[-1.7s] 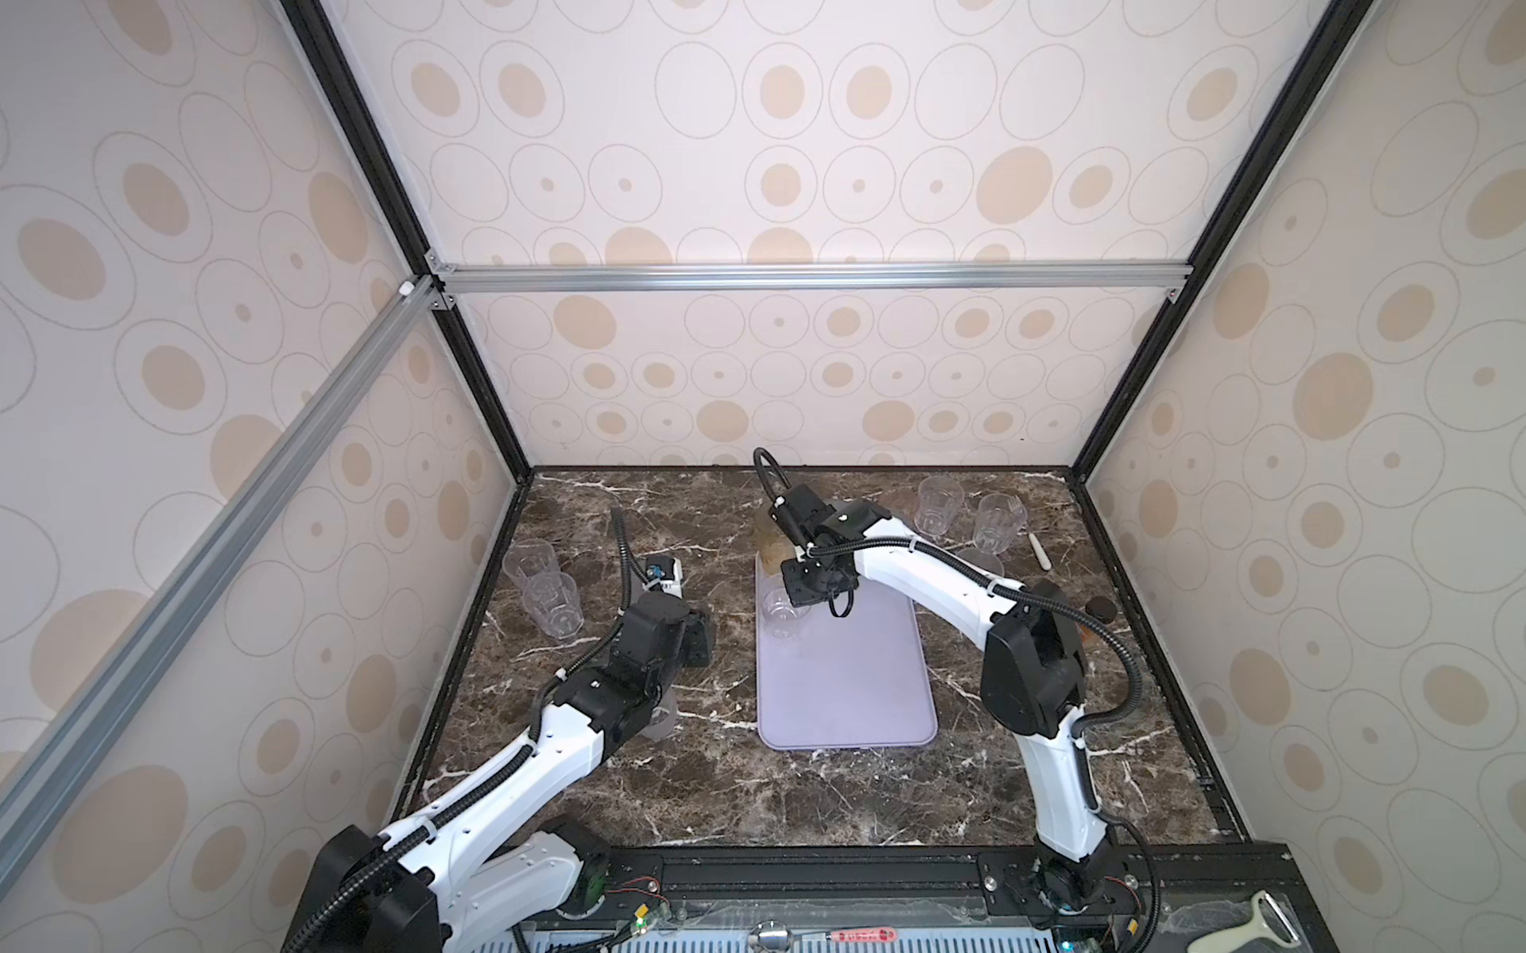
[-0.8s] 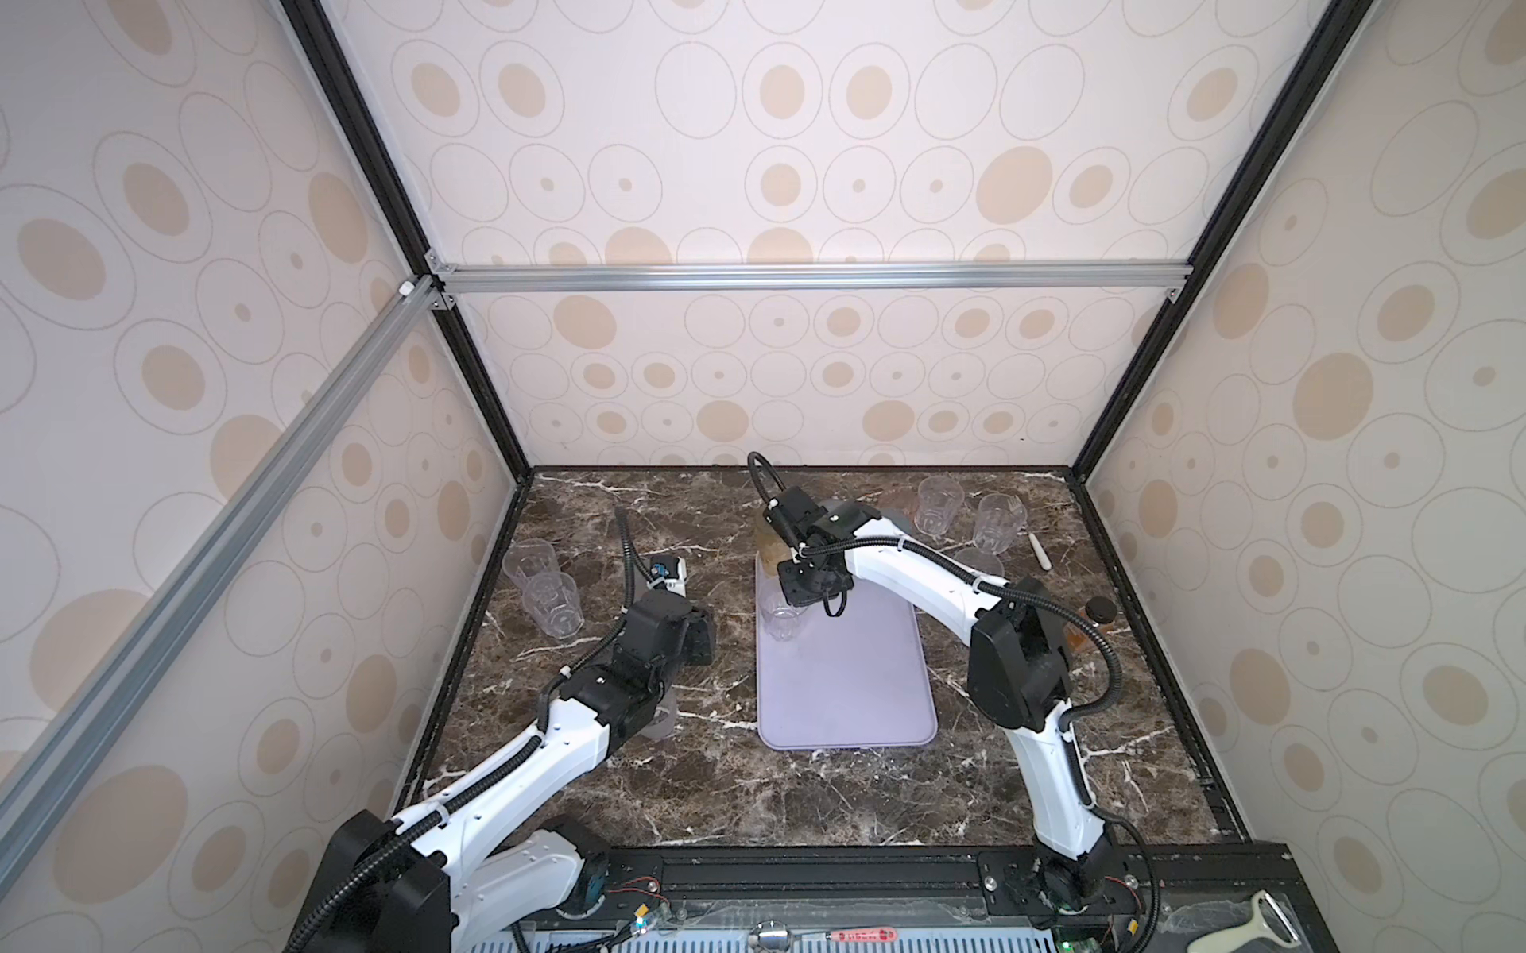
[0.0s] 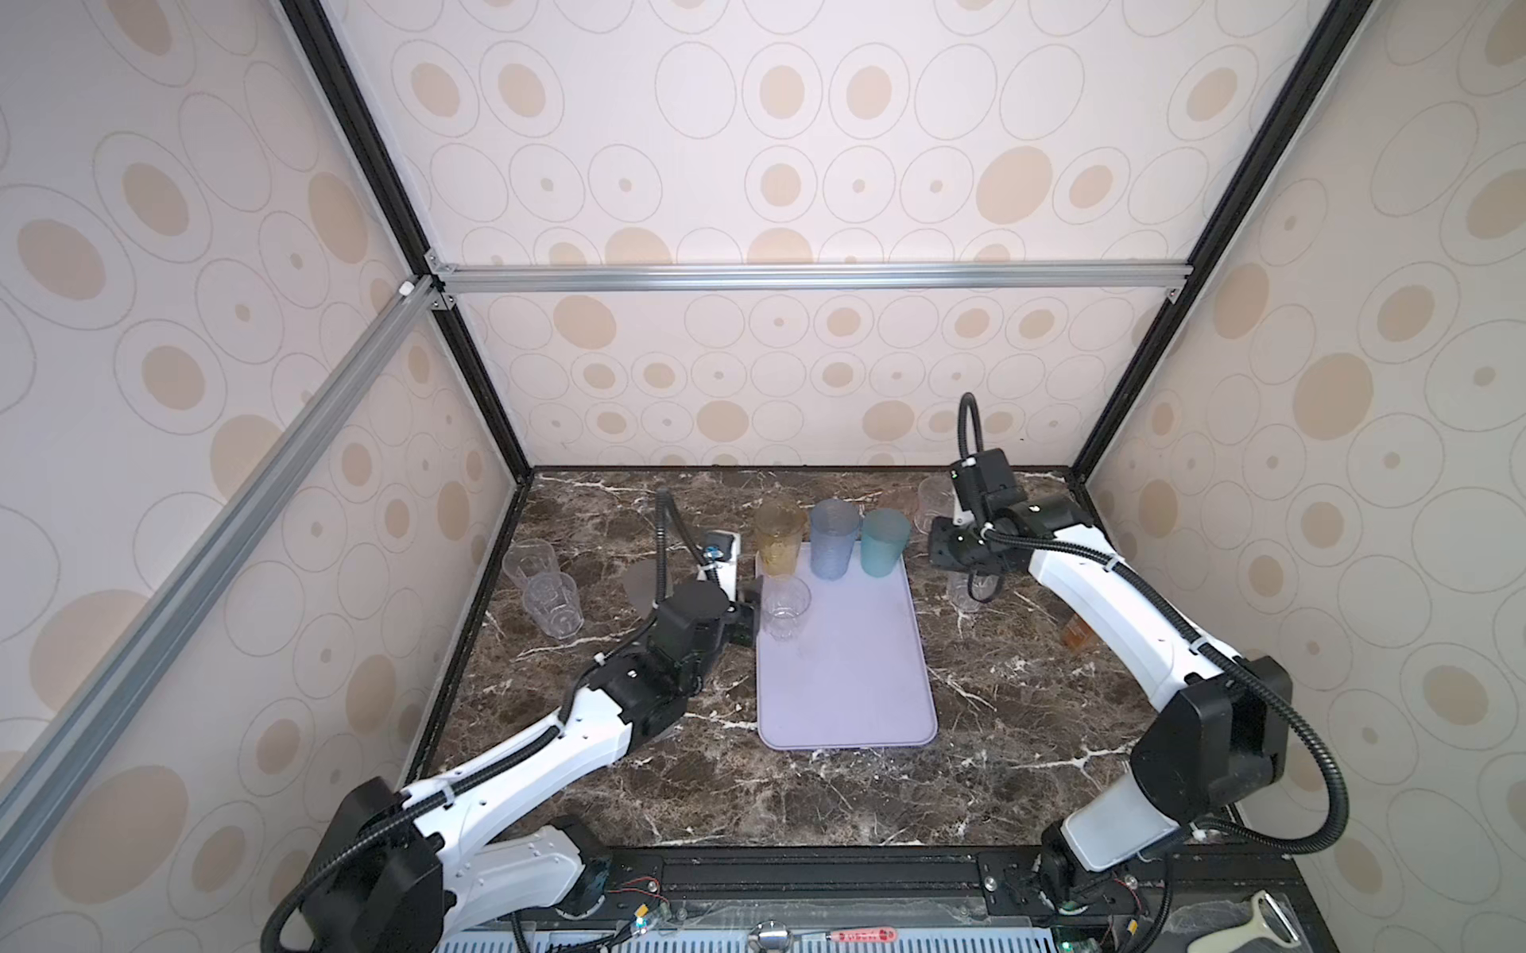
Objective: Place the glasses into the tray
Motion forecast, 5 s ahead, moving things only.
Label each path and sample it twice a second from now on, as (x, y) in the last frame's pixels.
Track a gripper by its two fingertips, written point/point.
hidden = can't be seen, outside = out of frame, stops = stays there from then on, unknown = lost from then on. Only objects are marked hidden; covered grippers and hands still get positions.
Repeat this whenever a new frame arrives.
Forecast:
small clear glass: (970, 579) (970, 579) (970, 579) (966, 581) (954, 586) (868, 609) (836, 607) stops
robot's left gripper: (726, 572)/(762, 580) (850, 591)/(885, 618) (853, 599)/(886, 629) (849, 596)/(882, 626) (776, 557)/(818, 580) (715, 574)/(760, 587) (718, 574)/(761, 585) (753, 600)/(781, 609) (761, 610)/(785, 618) (781, 640)/(804, 650) (777, 625)/(801, 635)
robot's right gripper: (930, 552)/(953, 556) (1006, 566)/(1029, 578) (988, 577)/(1007, 587) (991, 586)/(994, 588) (985, 588)/(987, 588) (880, 604)/(882, 604) (860, 590)/(862, 590) stops

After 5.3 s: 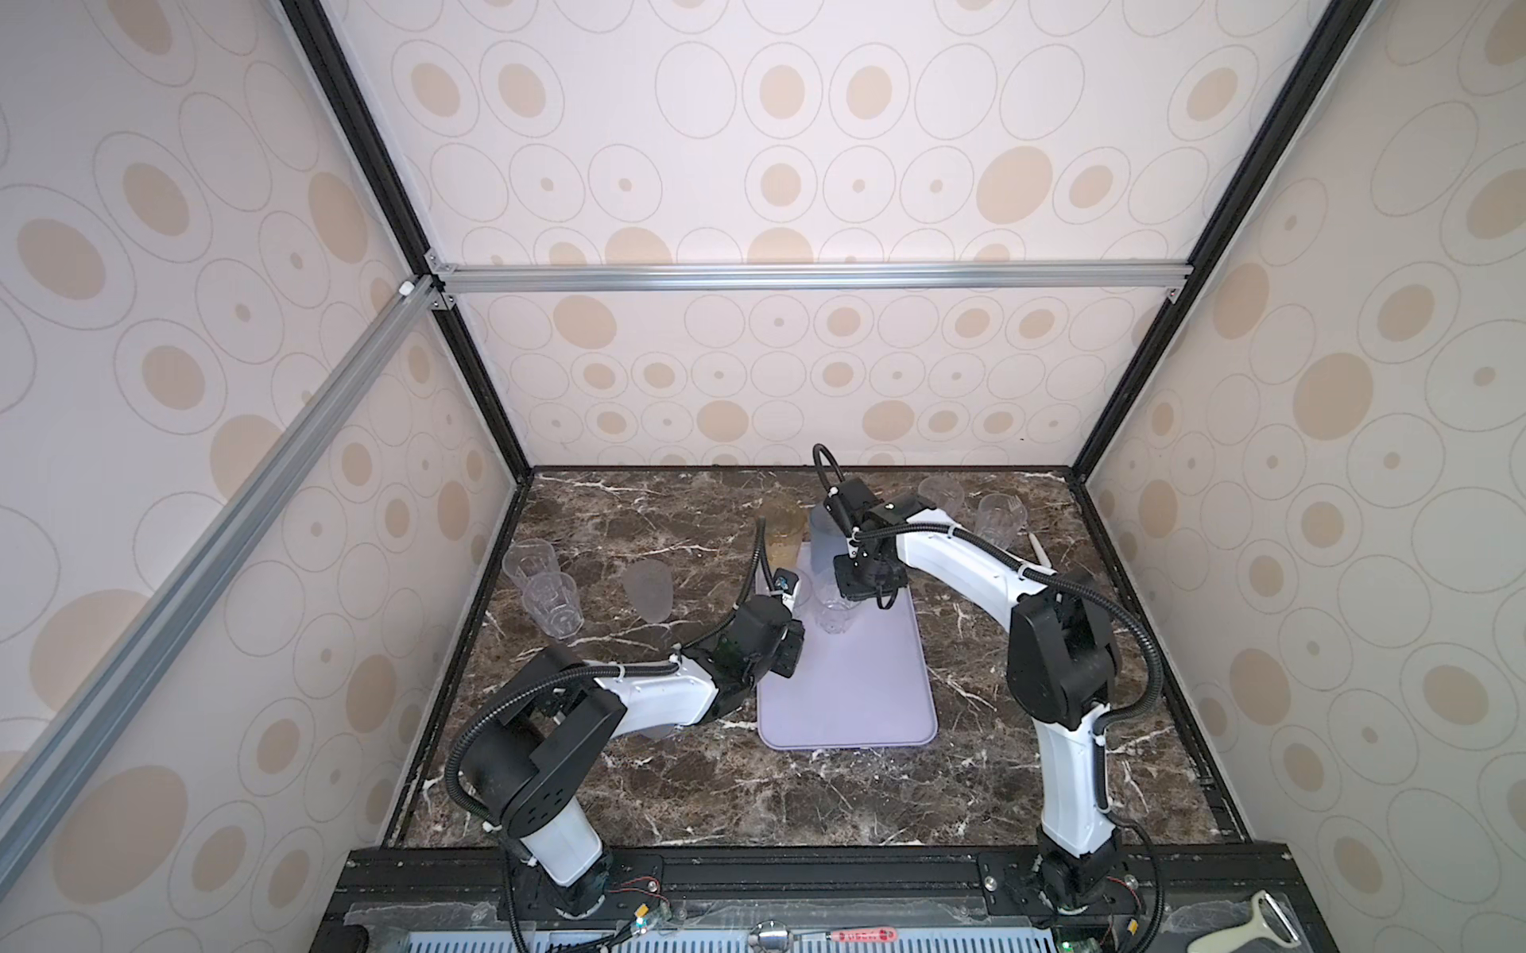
pink glass: (901, 507) (901, 507) (901, 507) (901, 507) (901, 507) (901, 507) (901, 507) (899, 507) (905, 502) (928, 511) (918, 565)
robot's left gripper: (775, 618)/(800, 628) (777, 607)/(802, 618) (734, 587)/(775, 599) (700, 583)/(751, 594) (692, 589)/(741, 599) (696, 594)/(744, 604) (698, 598)/(745, 608) (699, 602)/(745, 612) (700, 602)/(746, 612) (718, 592)/(761, 603) (799, 613)/(837, 633)
robot's right gripper: (856, 594)/(866, 592) (854, 588)/(865, 586) (914, 520)/(934, 522) (924, 504)/(944, 513) (911, 504)/(929, 514) (905, 511)/(922, 520) (908, 511)/(917, 516) (908, 516)/(914, 519) (919, 515)/(921, 516) (959, 487)/(960, 487) (940, 569)/(941, 570)

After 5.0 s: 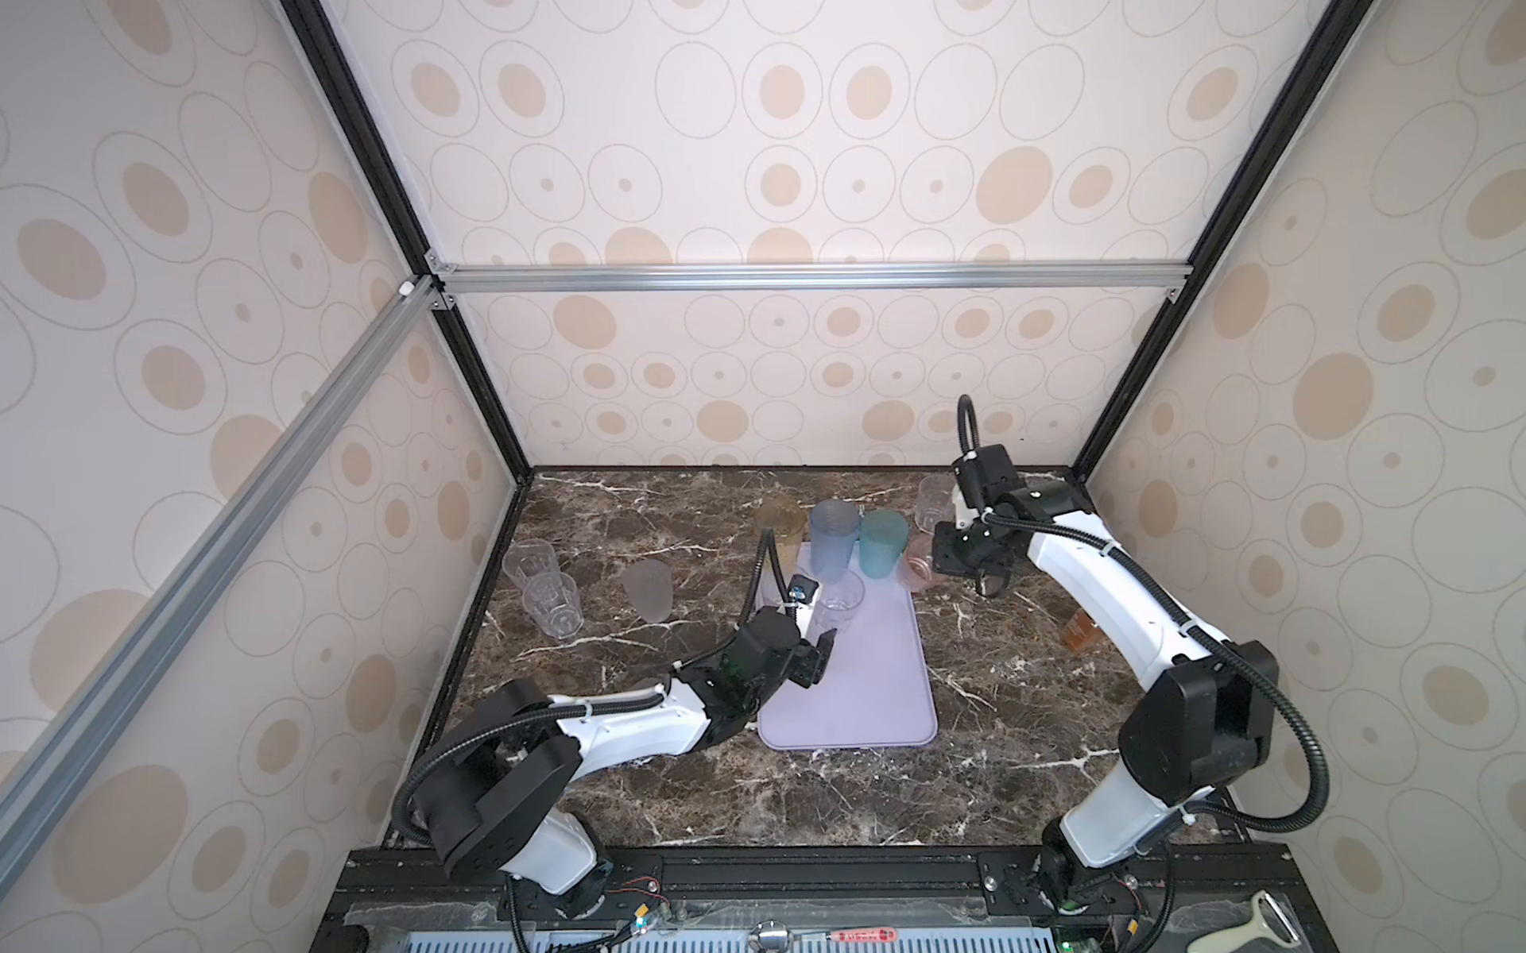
pink glass: (920, 562) (887, 600) stops
robot's left gripper: (795, 612)/(833, 631) (821, 610)/(858, 630) (823, 610)/(859, 630) (824, 605)/(859, 625) (825, 603)/(860, 623) (824, 602)/(859, 622) (791, 548)/(835, 567) (661, 573)/(704, 576) (549, 590)/(588, 577) (502, 597)/(535, 579) (516, 610)/(538, 599)
robot's right gripper: (945, 566)/(947, 566) (907, 601)/(909, 601) (907, 592)/(909, 592) (905, 594)/(913, 593) (903, 586)/(907, 586) (901, 585)/(912, 585) (905, 553)/(922, 553) (873, 571)/(890, 571) (828, 594)/(846, 592) (816, 605)/(834, 603) (814, 604)/(831, 602)

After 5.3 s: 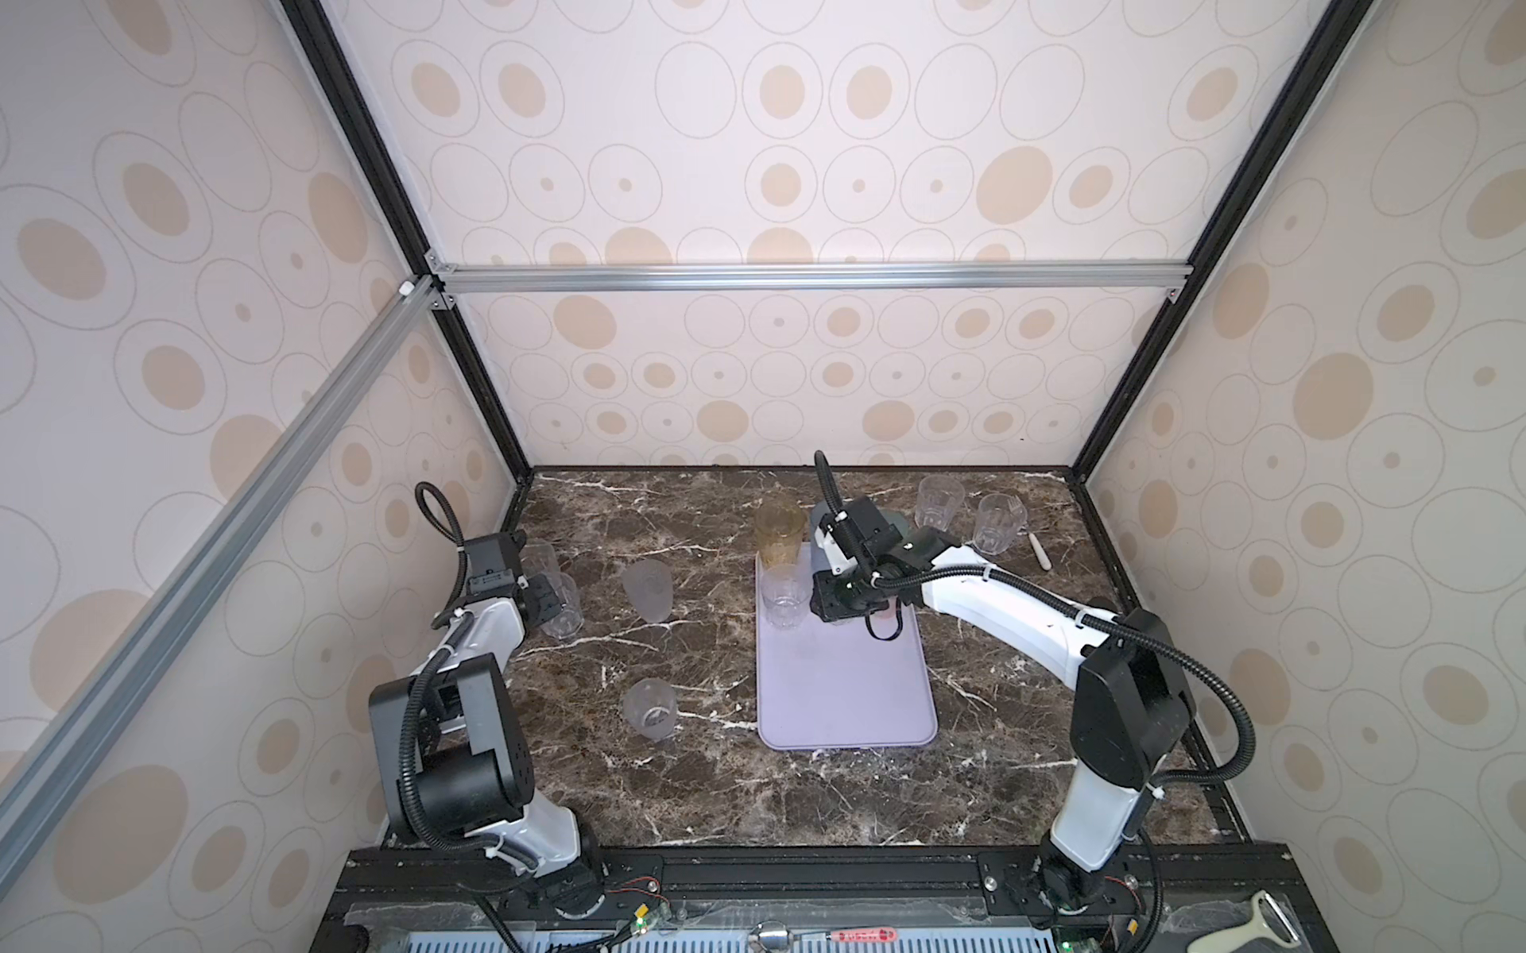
clear faceted tumbler: (558, 605) (558, 604) (566, 592) (634, 524) (760, 553) (785, 556) (804, 565) (800, 610) (797, 655) (786, 648) (783, 636)
robot's left gripper: (523, 612)/(538, 604) (526, 609)/(532, 606) (523, 606)/(525, 605) (611, 512)/(614, 511) (737, 545)/(739, 545) (766, 548)/(768, 548) (781, 552)/(791, 554) (733, 545)/(763, 551) (672, 573)/(705, 574) (650, 566)/(683, 565) (647, 565)/(680, 564)
robot's right gripper: (812, 608)/(829, 605) (812, 608)/(830, 605) (811, 608)/(829, 606) (808, 568)/(827, 568) (806, 541)/(832, 540) (803, 554)/(821, 551) (828, 559)/(832, 559) (842, 593)/(844, 592) (825, 649)/(827, 649) (810, 637)/(812, 637) (808, 623)/(811, 623)

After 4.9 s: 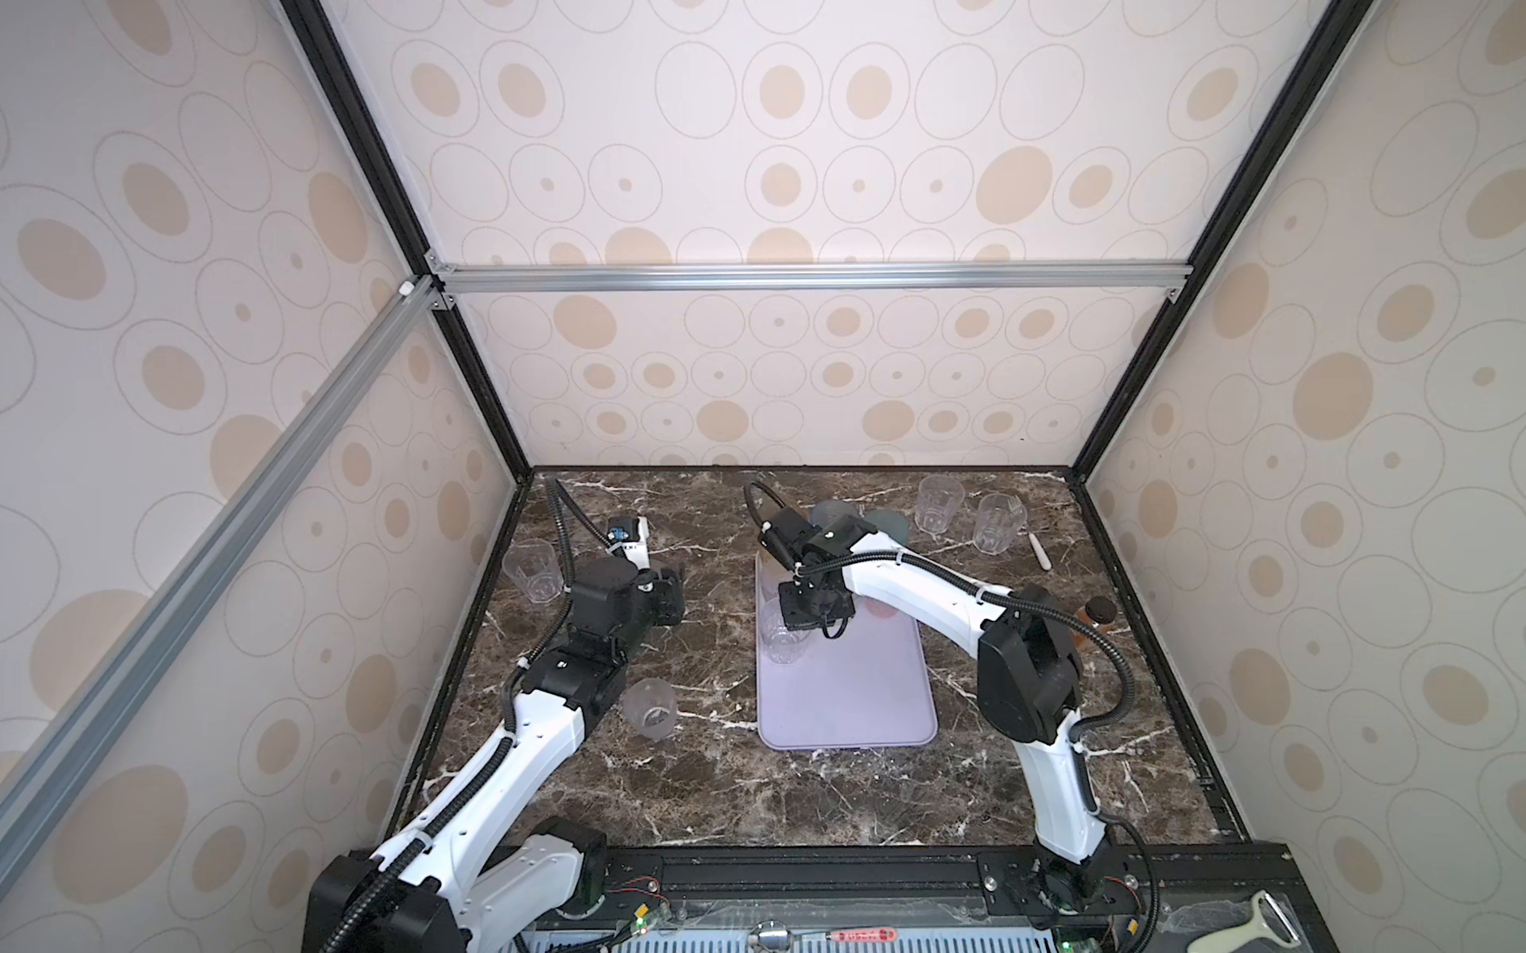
clear faceted tumbler: (534, 572) (534, 572) hidden hidden (534, 572) (534, 572) (538, 573) (546, 573) (546, 565) (654, 547) (758, 534)
robot's left gripper: (647, 566)/(680, 565) (648, 566)/(680, 565) (647, 568)/(679, 566) (566, 543)/(600, 536) (479, 592)/(511, 572) (490, 576)/(519, 559) (508, 579)/(530, 567) (520, 582)/(527, 578) (527, 576)/(530, 575) (615, 503)/(619, 503) (733, 531)/(737, 531)
robot's right gripper: (808, 622)/(810, 622) (811, 635)/(813, 635) (803, 635)/(820, 632) (816, 594)/(836, 591) (813, 599)/(832, 596) (812, 601)/(830, 599) (809, 601)/(827, 599) (808, 601)/(826, 600) (803, 601)/(821, 599) (820, 575)/(840, 573) (827, 548)/(857, 547)

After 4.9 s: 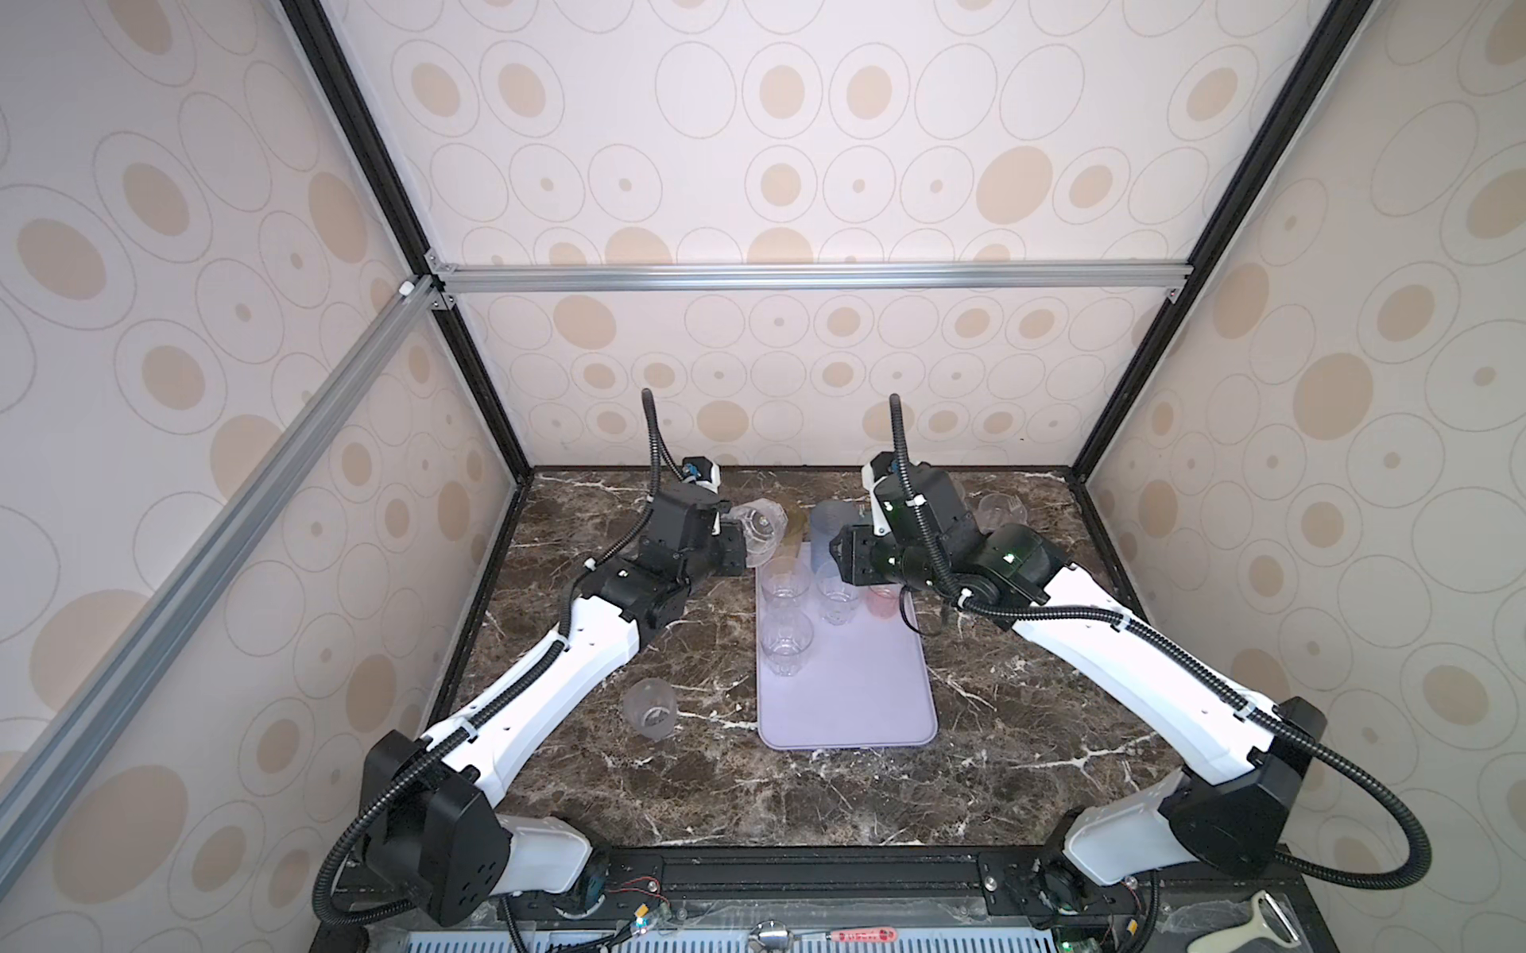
clear faceted tumbler: (754, 531) (779, 544) (796, 551) (805, 554) (817, 563) (870, 607) (866, 638) (850, 644) stops
robot's left gripper: (727, 528)/(730, 528) (761, 545)/(765, 545) (779, 546)/(782, 546) (794, 542)/(806, 543) (811, 533)/(834, 537) (755, 556)/(785, 565) (729, 582)/(762, 591) (731, 583)/(763, 593) (730, 583)/(763, 593) (730, 583)/(762, 593) (694, 576)/(732, 582)
robot's right gripper: (832, 546)/(862, 545) (795, 544)/(824, 540) (814, 540)/(823, 537) (840, 534)/(844, 533) (863, 546)/(865, 545) (925, 588)/(927, 588) (892, 637)/(894, 637) (877, 640)/(879, 640) (870, 630)/(872, 630) (860, 632)/(876, 632) (867, 580)/(886, 585)

